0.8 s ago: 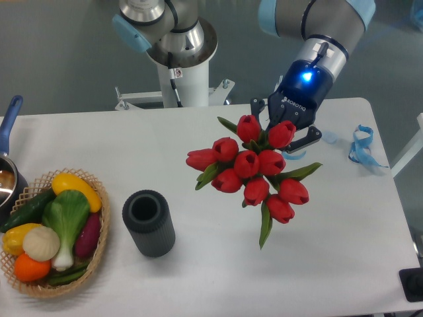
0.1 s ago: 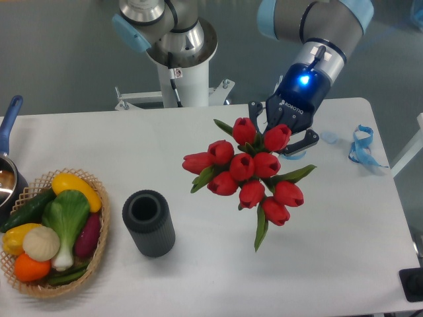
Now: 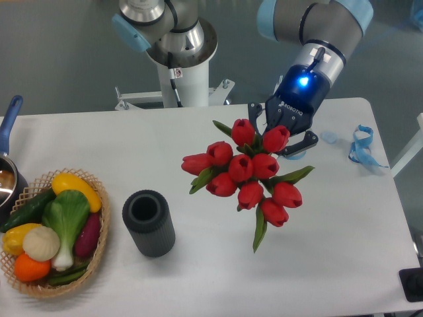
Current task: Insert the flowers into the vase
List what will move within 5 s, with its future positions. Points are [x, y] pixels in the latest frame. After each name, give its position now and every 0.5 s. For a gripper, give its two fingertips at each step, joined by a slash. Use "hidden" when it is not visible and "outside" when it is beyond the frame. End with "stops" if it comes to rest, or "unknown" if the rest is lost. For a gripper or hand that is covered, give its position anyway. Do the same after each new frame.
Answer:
red tulip bouquet: [249, 174] [213, 180] [159, 146] [120, 129] [106, 142] [105, 165] [112, 183] [121, 194] [126, 206] stops
gripper: [255, 169]/[252, 167] [233, 179]/[230, 177] [176, 158]/[174, 156] [141, 153]/[139, 150] [129, 166]/[128, 164] [128, 185]/[126, 182] [134, 198]/[132, 196] [140, 205]/[138, 202] [158, 212]/[144, 192] [185, 204]/[158, 173] [263, 165]/[227, 147]

